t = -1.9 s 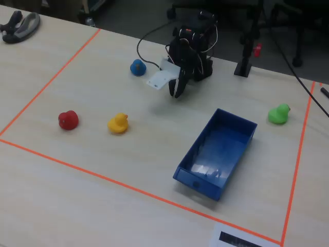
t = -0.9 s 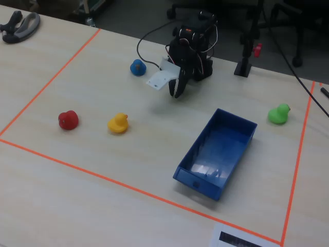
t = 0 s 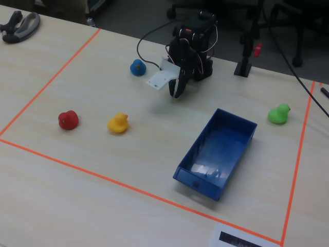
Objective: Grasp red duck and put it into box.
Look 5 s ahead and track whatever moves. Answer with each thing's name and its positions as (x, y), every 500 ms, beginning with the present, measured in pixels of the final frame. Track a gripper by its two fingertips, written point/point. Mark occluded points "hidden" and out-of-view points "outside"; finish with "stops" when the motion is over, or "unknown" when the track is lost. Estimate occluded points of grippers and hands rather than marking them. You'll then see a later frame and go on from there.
gripper: (173, 97)/(175, 97) (173, 97)/(175, 97) (173, 97)/(175, 97) (173, 97)/(175, 97) (173, 97)/(175, 97) (174, 97)/(174, 97) (174, 97)/(174, 97) (174, 97)/(174, 97) (159, 84)/(161, 85) (109, 59)/(117, 68) (72, 77)/(79, 88)

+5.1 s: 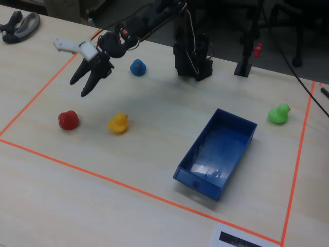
red duck: (68, 120) (68, 120) (68, 120) (67, 118) (91, 100) (133, 109) (178, 125) (222, 141) (228, 144) stops
gripper: (70, 85)/(76, 96) (57, 104)/(62, 117) (63, 115)/(68, 129) (57, 117)/(58, 121) (74, 104)/(74, 105) (175, 111)/(177, 112) (227, 134)/(230, 135) (208, 136)/(226, 143) (176, 94)/(176, 94) (176, 103)/(176, 103) (181, 99)/(181, 99)

